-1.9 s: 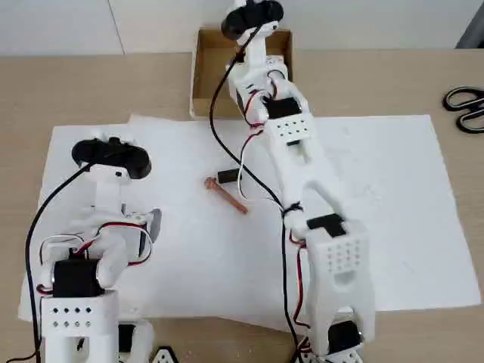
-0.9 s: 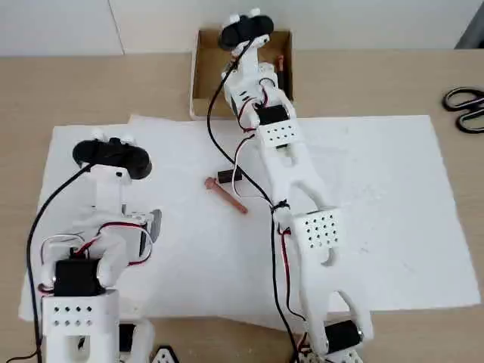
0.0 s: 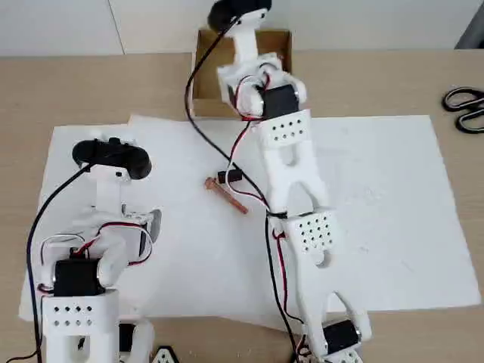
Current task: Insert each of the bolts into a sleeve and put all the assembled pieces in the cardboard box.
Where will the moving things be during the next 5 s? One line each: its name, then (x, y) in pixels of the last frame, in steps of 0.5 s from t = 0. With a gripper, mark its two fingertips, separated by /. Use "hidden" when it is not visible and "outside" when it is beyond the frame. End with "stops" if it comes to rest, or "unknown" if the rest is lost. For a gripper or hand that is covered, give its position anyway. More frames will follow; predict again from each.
copper bolt: (226, 195) (226, 195) (226, 195) (226, 195) (226, 195) (226, 195) (226, 195) (226, 195) (226, 195) (238, 186) (237, 188)
black sleeve: (230, 175) (230, 175) (230, 175) (230, 175) hidden hidden hidden hidden hidden hidden (275, 155)
white paper sheet: (219, 220) (219, 220) (219, 220) (219, 220) (219, 220) (219, 220) (219, 220) (219, 220) (219, 220) (231, 213) (231, 213)
left gripper: (123, 205)/(157, 209) (123, 205)/(157, 209) (123, 205)/(157, 209) (123, 205)/(157, 209) (123, 205)/(157, 209) (123, 205)/(157, 209) (77, 209)/(114, 204) (68, 208)/(105, 202) stops
right gripper: (226, 68)/(249, 64) (214, 108)/(234, 100) (216, 134)/(235, 125) (222, 152)/(237, 139) (225, 174)/(232, 155) (225, 182)/(228, 162) (226, 184)/(228, 164) (228, 183)/(228, 168) (228, 182)/(228, 169) (244, 169)/(250, 158) (267, 157)/(281, 152)

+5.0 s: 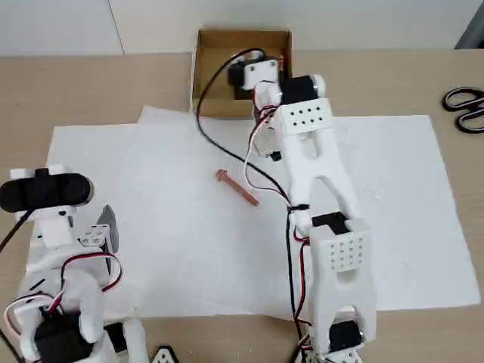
copper bolt: (237, 188) (237, 188) (237, 188) (238, 188) (238, 188) (238, 188) (238, 188) (238, 188) (238, 191) (228, 194) (204, 187)
black sleeve: (275, 155) (285, 177) (286, 185) (285, 186) (295, 165) (324, 162) (354, 158) (378, 156) stops
left gripper: (70, 210)/(107, 205) (70, 210)/(107, 205) (70, 210)/(107, 205) (70, 210)/(107, 205) (70, 210)/(107, 205) (118, 201)/(152, 193) (167, 191)/(196, 181) (207, 185)/(231, 172) (211, 188)/(231, 176) (215, 186)/(228, 179) (202, 176)/(214, 179)
right gripper: (267, 157)/(281, 152) (278, 178)/(293, 174) (278, 187)/(293, 182) (277, 188)/(293, 184) (287, 166)/(302, 163) (317, 161)/(332, 160) (346, 156)/(362, 158) (370, 153)/(386, 157) stops

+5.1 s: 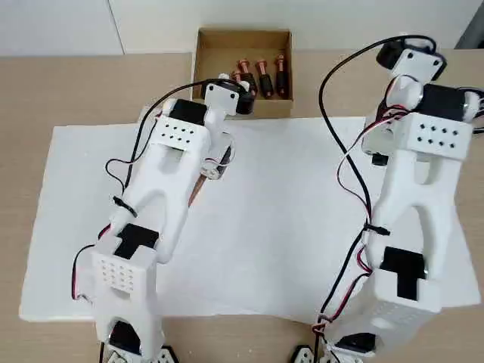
copper bolt: (199, 185) (202, 165) hidden hidden (148, 144) (146, 145) (146, 143) (153, 145) (160, 148) (188, 154) (215, 161)
black sleeve: (380, 157) (369, 155) (349, 152) (344, 154) (339, 155) (331, 187) hidden hidden (236, 209) (235, 212) (237, 214)
left gripper: (198, 173)/(211, 178) (202, 144)/(215, 152) (207, 118)/(221, 127) (180, 127)/(193, 134) (152, 137)/(166, 141) (139, 142)/(153, 145) (139, 141)/(154, 140) (146, 143)/(162, 140) (153, 146)/(170, 142) (180, 150)/(197, 147) (207, 158)/(224, 155)
right gripper: (372, 153)/(388, 157) (361, 151)/(377, 155) (341, 150)/(358, 151) (335, 154)/(353, 153) (330, 159)/(348, 156) (321, 190)/(340, 184) (301, 190)/(321, 184) (269, 200)/(288, 192) (238, 208)/(257, 201) (225, 214)/(243, 207) (227, 217)/(245, 209)

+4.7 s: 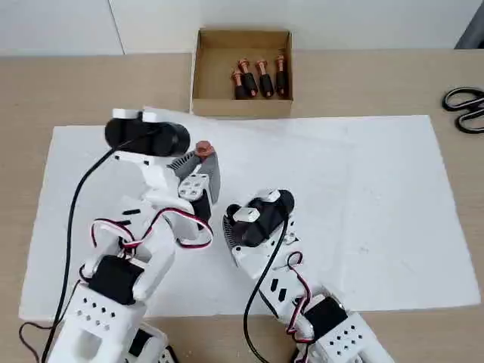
copper bolt: (204, 157) (222, 164) (230, 168) (229, 171) (229, 176) (229, 183) (229, 191) (232, 198) (235, 205) (237, 211) (266, 170)
black sleeve: (234, 214) (238, 214) (237, 215) (237, 215) (237, 214) (237, 214) (238, 214) (238, 214) (238, 215) (238, 216) (267, 175)
left gripper: (196, 153)/(213, 150) (215, 162)/(231, 159) (223, 167)/(239, 163) (223, 170)/(239, 166) (222, 174)/(239, 170) (222, 181)/(239, 178) (222, 188)/(239, 188) (218, 190)/(237, 192) (210, 189)/(232, 193) (203, 188)/(228, 194) (143, 202)/(169, 204)
right gripper: (225, 216)/(243, 209) (228, 217)/(247, 209) (228, 218)/(245, 210) (227, 218)/(245, 210) (228, 217)/(246, 209) (228, 217)/(246, 209) (229, 217)/(246, 208) (229, 217)/(247, 208) (229, 217)/(247, 209) (228, 218)/(247, 209) (257, 177)/(276, 170)

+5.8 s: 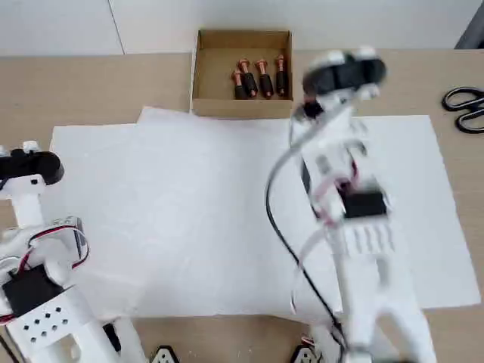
copper bolt: (312, 105) hidden hidden hidden hidden (224, 86) stops
black sleeve: (312, 110) (250, 51) hidden hidden hidden (228, 91) stops
left gripper: (47, 225)/(74, 219) (50, 228)/(79, 223) (51, 229)/(80, 225) (51, 230)/(82, 226) (45, 223)/(77, 219) (41, 214)/(76, 210) (48, 211)/(91, 204) (56, 244)/(94, 237) (77, 219)/(108, 219) (87, 218)/(116, 217) (94, 222)/(123, 220)
right gripper: (302, 112)/(321, 106) (238, 48)/(257, 45) (225, 61)/(243, 57) (213, 81)/(230, 75) (224, 54)/(246, 50) (241, 37)/(271, 31) (280, 72)/(325, 64) (316, 163)/(355, 165) (310, 182)/(344, 182) (311, 195)/(342, 194) (313, 207)/(343, 204)

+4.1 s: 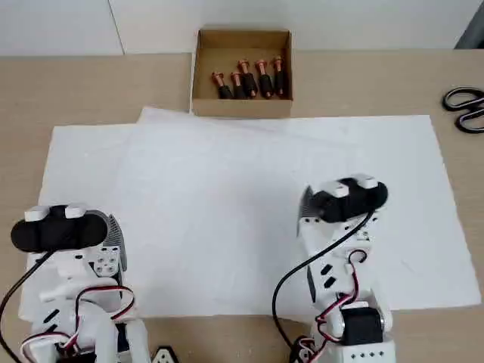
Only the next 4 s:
left gripper: (82, 214)/(111, 215) (89, 219)/(117, 218) (96, 223)/(124, 220) (103, 228)/(130, 223) stops
right gripper: (309, 186)/(342, 186) (311, 198)/(343, 196) (313, 209)/(343, 206) (315, 221)/(344, 216) stops

